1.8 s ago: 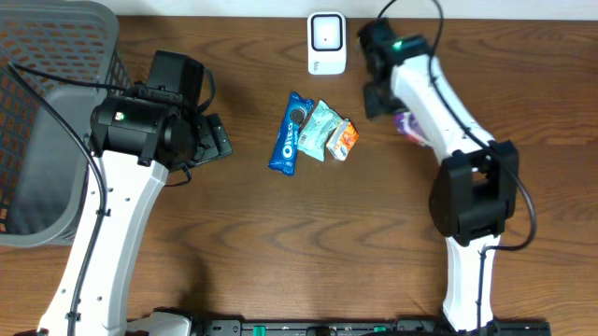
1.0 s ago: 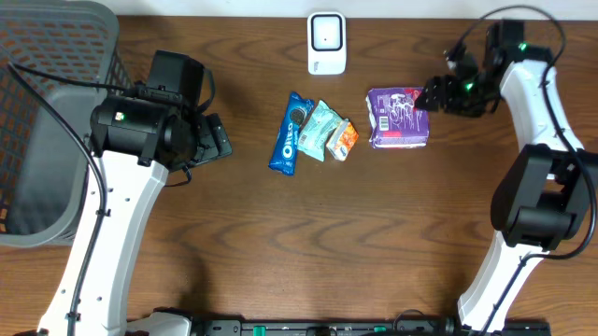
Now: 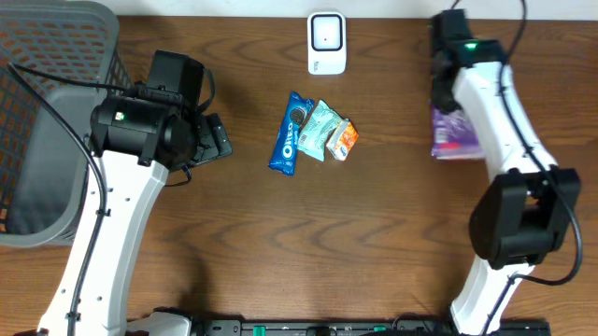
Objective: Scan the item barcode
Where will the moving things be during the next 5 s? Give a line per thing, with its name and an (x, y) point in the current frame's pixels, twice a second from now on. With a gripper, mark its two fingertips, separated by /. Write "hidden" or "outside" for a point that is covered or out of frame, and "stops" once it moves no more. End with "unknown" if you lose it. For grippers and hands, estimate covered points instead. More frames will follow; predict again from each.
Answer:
purple and pink packet: (459, 129) (470, 134) (470, 134) (469, 135) (481, 117) (460, 116) (422, 126) (420, 127) (402, 102) (365, 55) (327, 35)
robot's right gripper: (469, 98)/(469, 98) (439, 112)/(473, 111) (487, 118)/(513, 128) (482, 135)/(482, 135) (518, 104)/(518, 104) (421, 123)/(436, 119) (411, 73)/(447, 75) (429, 117)/(448, 125) (409, 132)/(410, 132) (379, 38)/(379, 38) (336, 40)/(336, 40)

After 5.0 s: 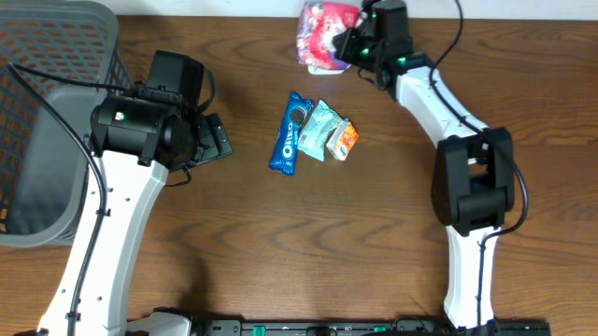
purple and pink packet: (327, 35) (475, 35) (508, 67) (542, 98) (576, 129) (582, 122) stops
small orange packet: (342, 139) (342, 139) (342, 139) (343, 139) (343, 139) (344, 140) (345, 140) (345, 141) (354, 153) (363, 163) (363, 164)
mint green packet: (319, 130) (319, 130) (319, 130) (319, 130) (319, 130) (320, 130) (320, 130) (320, 131) (327, 143) (334, 153) (334, 149)
robot's right gripper: (336, 40)/(336, 40) (494, 44)/(495, 44) (587, 97)/outside (570, 137)/(570, 137) (557, 142)/(557, 142) (526, 95)/(531, 99) (396, 95)/(419, 104) (314, 117)/(338, 113) (324, 134)/(349, 129) (336, 145)/(371, 140) (369, 145)/(395, 145)

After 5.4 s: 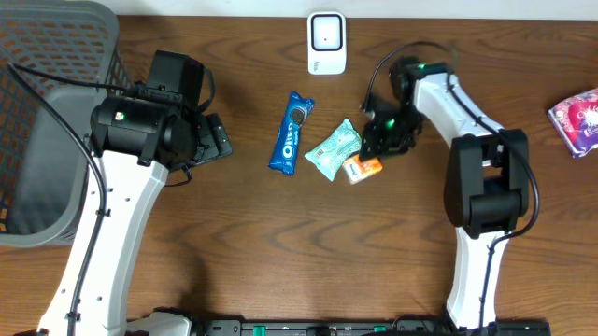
small orange packet: (362, 168) (356, 178) (357, 178) (359, 178) (359, 179) (359, 184) (360, 188) (360, 188) (368, 171) (379, 150) (383, 142)
mint green packet: (334, 149) (334, 149) (329, 148) (310, 143) (299, 144) stops
blue Oreo pack: (291, 133) (291, 133) (290, 133) (286, 133) (275, 133) stops
robot's right gripper: (361, 162)/(374, 161) (364, 163)/(381, 162) (361, 153)/(361, 153) (315, 141)/(315, 141) (348, 146)/(357, 144) (361, 176)/(371, 169) (365, 174)/(376, 168) (358, 186)/(373, 174) (356, 171)/(356, 171) (390, 138)/(405, 145) (386, 131)/(400, 136)

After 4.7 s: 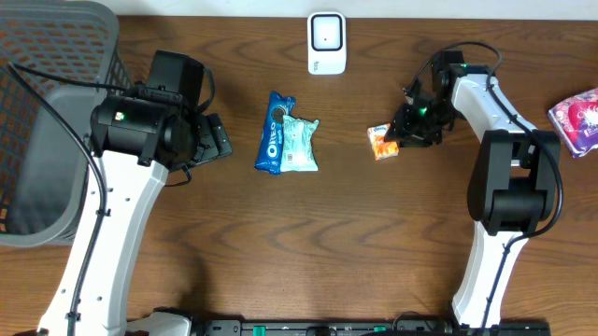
small orange packet: (383, 142) (382, 142) (382, 120) hidden hidden hidden (536, 98) stops
mint green packet: (299, 144) (299, 144) (299, 144) (299, 144) (299, 144) (299, 144) (299, 144) (299, 144) (299, 144) (308, 137) (368, 109)
robot's right gripper: (387, 139)/(399, 144) (381, 138)/(397, 142) (386, 141)/(386, 141) (360, 28)/(360, 28) (332, 22)/(332, 22) (426, 25)/(426, 25) (522, 88)/(568, 93) (420, 87)/(449, 92) (303, 132)/(326, 134) (299, 140)/(299, 140) (373, 105)/(373, 105)

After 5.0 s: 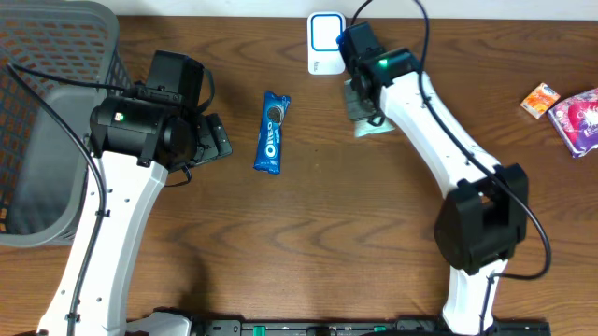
mint green packet: (368, 109) (386, 124) (395, 136) (392, 139) (398, 136) (401, 135) (384, 142) (366, 149) (366, 150) (363, 143) (349, 93)
robot's right gripper: (373, 105)/(373, 105) (404, 129)/(407, 128) (350, 145)/(383, 136) (386, 123)/(419, 131) (392, 137)/(393, 138) (425, 129)/(425, 129) (382, 147)/(401, 141) (338, 126)/(370, 117) (362, 136)/(380, 131) (365, 151)/(365, 150) (349, 71)/(350, 71)

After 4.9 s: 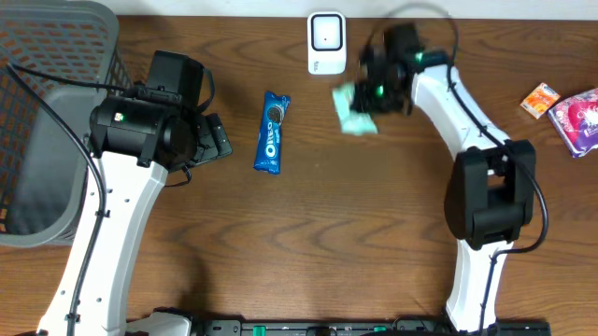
mint green packet: (354, 109) (331, 28) (406, 69) (482, 111) (542, 144) stops
blue Oreo pack: (272, 133) (272, 133) (272, 133) (272, 133) (272, 133) (272, 133) (272, 133) (270, 132) (297, 107) (324, 54) (317, 48)
robot's right gripper: (354, 110)/(355, 110) (331, 24)/(332, 24) (357, 24)/(358, 24) (539, 77)/(540, 77) (532, 97)/(570, 115) (406, 72)/(435, 86) (272, 99)/(307, 101) (261, 134)/(279, 134) (292, 110)/(292, 110) (318, 50)/(318, 50) (315, 40)/(315, 40)

